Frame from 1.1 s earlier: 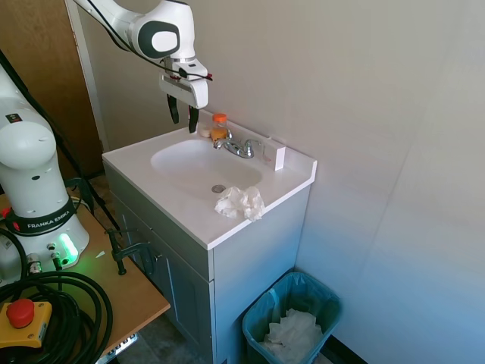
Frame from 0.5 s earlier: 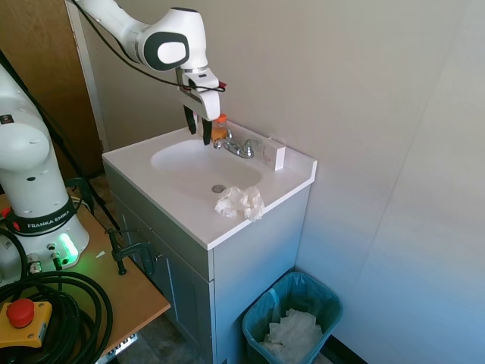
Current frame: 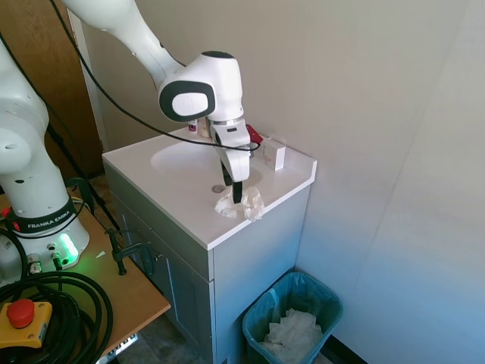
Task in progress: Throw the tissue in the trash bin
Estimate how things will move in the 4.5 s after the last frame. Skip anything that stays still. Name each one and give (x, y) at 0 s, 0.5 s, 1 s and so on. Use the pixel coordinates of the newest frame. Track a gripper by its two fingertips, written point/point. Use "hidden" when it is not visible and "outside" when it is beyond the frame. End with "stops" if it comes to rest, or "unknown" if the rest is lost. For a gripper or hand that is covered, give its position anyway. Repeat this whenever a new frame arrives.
crumpled white tissue: (241, 202) (242, 204) (244, 205) (262, 219) (290, 244) (299, 260) (300, 266) (299, 275) (294, 309) (296, 331)
robot gripper: (229, 185)/(237, 202) (240, 194)/(249, 213) (247, 203)/(252, 213) (266, 220)/(268, 224) (294, 242)/(295, 246) (303, 257)/(304, 261) (304, 263)/(305, 267) (304, 264)/(306, 270) (305, 256)/(309, 272) (307, 243)/(314, 266)

